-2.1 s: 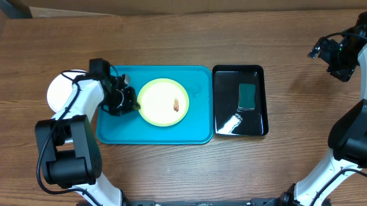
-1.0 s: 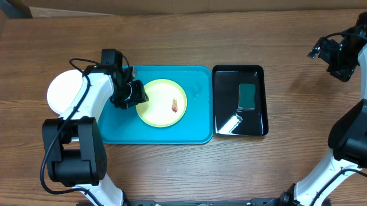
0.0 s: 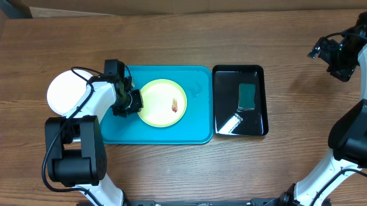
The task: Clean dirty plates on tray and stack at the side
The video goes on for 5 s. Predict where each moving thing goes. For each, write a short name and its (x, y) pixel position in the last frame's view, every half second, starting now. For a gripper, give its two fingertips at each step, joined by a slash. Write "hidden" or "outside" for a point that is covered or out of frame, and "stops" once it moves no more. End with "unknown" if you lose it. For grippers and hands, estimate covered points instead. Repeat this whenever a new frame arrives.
green sponge: (247, 97) (247, 97) (247, 97) (247, 97) (247, 97) (247, 97) (247, 97) (247, 97) (246, 97) (244, 97) (236, 95)
robot's right gripper: (308, 56)/(331, 73) (291, 67)/(310, 82) (251, 88)/(271, 91) (239, 95)/(257, 95) (238, 96)/(259, 97) (238, 97)/(257, 98) (240, 100)/(256, 101) (241, 98)/(255, 99) (245, 97)/(250, 98) (244, 99)/(244, 99) (233, 95)/(234, 95)

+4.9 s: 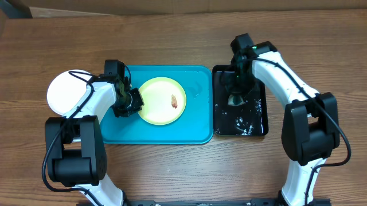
yellow plate: (162, 101) (163, 100) (163, 100) (164, 101) (166, 102) (168, 102) stops
green sponge: (236, 94) (232, 97) (233, 95) (235, 92) (238, 92) (240, 87) (240, 85) (242, 86) (241, 86) (219, 74) (181, 92)
robot's left gripper: (136, 110)/(140, 108) (139, 110)/(141, 109) (138, 109)/(142, 107) (141, 110)/(141, 110) (143, 109)/(143, 109) (145, 110)/(145, 110) stops
robot's right gripper: (236, 94)/(236, 94) (231, 98)/(231, 98) (236, 93)/(236, 93) (236, 92)/(236, 92) (239, 91)/(239, 91) (240, 86)/(240, 86) (240, 84)/(240, 84) (242, 84)/(242, 84) (244, 88)/(244, 88) (213, 69)/(213, 69) (183, 90)/(183, 90)

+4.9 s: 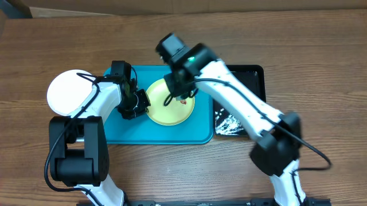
green sponge: (181, 92) (182, 92) (184, 93) (185, 95) (184, 97) (180, 101) (165, 102) (212, 84) (238, 92) (242, 95) (243, 95)
robot's right gripper: (182, 87)/(182, 87) (184, 90)/(184, 90) (187, 89)/(187, 89) (187, 91)/(187, 91) (187, 97)/(187, 97) (180, 101)/(180, 101) (165, 107)/(165, 107) (213, 80)/(213, 80) (241, 93)/(242, 93) (237, 96)/(251, 96) (248, 70)/(272, 74)

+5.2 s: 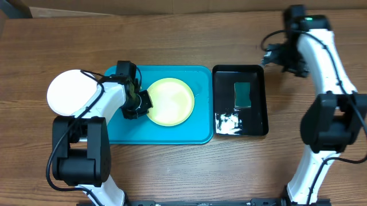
yellow plate: (170, 102) (165, 100) (158, 96) (164, 87) (176, 75) (224, 84) (241, 81) (241, 80) (247, 81) (250, 89) (227, 86)
robot's left gripper: (146, 112)/(147, 112) (143, 111)/(143, 111) (132, 101)/(132, 101) (134, 99)/(134, 99) (151, 78)/(151, 78) (195, 79)/(196, 79) (211, 75)/(212, 75) (215, 72)/(215, 72) (230, 69)/(230, 69) (231, 75)/(231, 75) (215, 81)/(215, 81)
robot's right gripper: (268, 67)/(295, 75) (301, 64)/(327, 78) stops

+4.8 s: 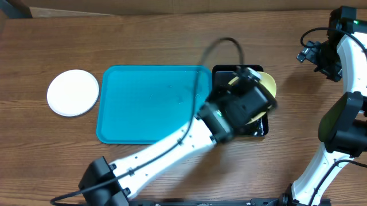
yellow plate: (251, 98) (192, 69) (134, 69) (77, 88) (65, 91) (66, 89) (67, 88) (71, 92) stops
robot's left gripper: (224, 86)/(224, 86) (177, 66)/(177, 66) (93, 81)/(93, 81) (48, 107)/(48, 107) (48, 111)/(48, 111) (50, 109)/(50, 109) (50, 107)/(51, 107) (54, 109)/(55, 107) (65, 94)/(80, 73) (88, 79)/(107, 63) (88, 79)/(107, 63)

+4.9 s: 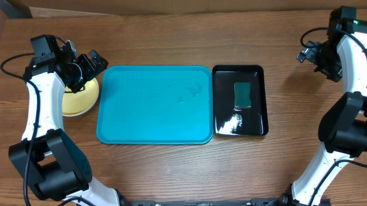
robot's right gripper: (302, 63)/(328, 77) (300, 63)/(325, 76) (241, 45)/(274, 49) (240, 44)/(279, 44) (306, 79)/(343, 80) (297, 104)/(327, 104) (278, 110)/(306, 110) (266, 116)/(295, 115) (274, 115)/(306, 114) (267, 118)/(299, 113) (267, 118)/(299, 113)

